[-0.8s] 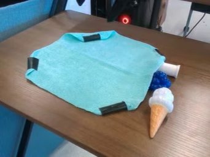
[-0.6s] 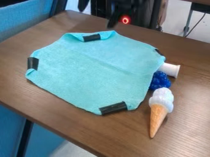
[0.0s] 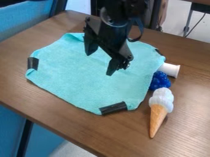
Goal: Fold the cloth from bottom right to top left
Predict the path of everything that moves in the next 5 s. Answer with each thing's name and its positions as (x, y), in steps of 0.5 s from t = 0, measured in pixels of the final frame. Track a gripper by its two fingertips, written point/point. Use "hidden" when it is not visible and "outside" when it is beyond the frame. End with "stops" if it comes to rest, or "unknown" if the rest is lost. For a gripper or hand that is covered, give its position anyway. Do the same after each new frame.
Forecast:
turquoise cloth with taped corners: (97, 70) (97, 70) (97, 70) (97, 70) (97, 70) (95, 69) (93, 64) (92, 61) (93, 59) (94, 55) (93, 49)
black robot gripper: (88, 55)/(109, 75) (96, 64)/(115, 83) (96, 80)/(112, 102) (97, 96)/(110, 121) (97, 106)/(106, 122) (96, 110)/(100, 116) (93, 83)/(97, 87) (91, 62)/(95, 66) (86, 45)/(90, 49) (80, 33)/(84, 37) (78, 22)/(81, 26)

